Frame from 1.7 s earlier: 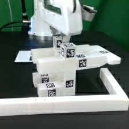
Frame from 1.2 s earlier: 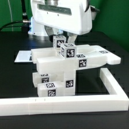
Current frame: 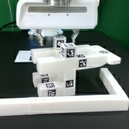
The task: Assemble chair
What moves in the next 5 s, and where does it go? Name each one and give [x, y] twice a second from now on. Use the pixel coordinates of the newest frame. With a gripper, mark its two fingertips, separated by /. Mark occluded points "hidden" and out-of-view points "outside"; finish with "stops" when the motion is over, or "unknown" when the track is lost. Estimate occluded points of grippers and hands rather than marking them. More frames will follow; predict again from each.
white cube nut with tags: [60, 42] [59, 42] [58, 42] stops
white chair assembly: [69, 66] [68, 65] [68, 65] [67, 65] [67, 65] [66, 65] stops
gripper: [45, 45]/[69, 44] [52, 45]/[62, 45] [53, 44]/[63, 45] [56, 44]/[62, 46] [57, 44]/[61, 46] [56, 43]/[62, 48] [50, 42]/[68, 47] [46, 44]/[69, 46] [45, 45]/[69, 44] [49, 45]/[63, 44] [51, 45]/[61, 44]

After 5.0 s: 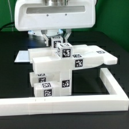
white cube nut with tags: [57, 42] [57, 42] [57, 42] [57, 42] [57, 42] [57, 42] [57, 42] [57, 42] [56, 42] [54, 43] [54, 43]
gripper: [51, 45]/[61, 44] [52, 45]/[61, 45] [53, 44]/[60, 46] [53, 43]/[61, 47] [48, 42]/[67, 47] [45, 44]/[69, 45] [43, 45]/[67, 44] [44, 47]/[65, 43] [50, 46]/[59, 45] [49, 45]/[59, 45] [50, 45]/[59, 46]

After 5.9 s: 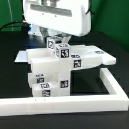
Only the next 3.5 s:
white cube nut with tags: [55, 43] [55, 43] [55, 43] [55, 43] [55, 43] [54, 43] [53, 43] [52, 44]
white chair assembly: [63, 66] [63, 66] [63, 66] [63, 66] [63, 66] [63, 66] [57, 66] [52, 67]
gripper: [49, 43]/[62, 47] [45, 44]/[68, 46] [43, 46]/[67, 45] [44, 47]/[65, 44] [46, 47]/[60, 44] [48, 46]/[58, 45] [48, 45]/[58, 46] [48, 45]/[58, 46]

